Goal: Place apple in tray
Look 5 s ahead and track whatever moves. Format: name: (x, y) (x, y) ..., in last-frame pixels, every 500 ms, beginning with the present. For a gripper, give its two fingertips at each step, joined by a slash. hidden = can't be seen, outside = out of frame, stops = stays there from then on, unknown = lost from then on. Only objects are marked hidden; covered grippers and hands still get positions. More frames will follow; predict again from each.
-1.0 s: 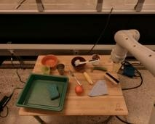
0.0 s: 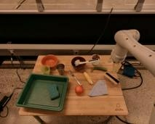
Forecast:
robot's right gripper: (114, 75)/(108, 64) (114, 75)/(108, 64) (114, 75)/(108, 64) (114, 75)/(108, 64) (109, 78)/(103, 67) (96, 87)/(90, 75) (90, 93)/(85, 81) (85, 94)/(81, 83) (83, 96)/(78, 85) (81, 98)/(76, 87) (79, 97)/(76, 90)

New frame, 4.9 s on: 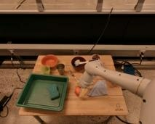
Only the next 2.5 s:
red apple: (79, 91) (79, 89) (75, 82) (62, 82) (58, 84) (53, 87)
robot's right gripper: (80, 97)/(75, 89) (78, 92)/(78, 91) (74, 84)/(74, 83) (62, 84)/(62, 83) (54, 88)/(53, 87) (55, 93)/(48, 85)

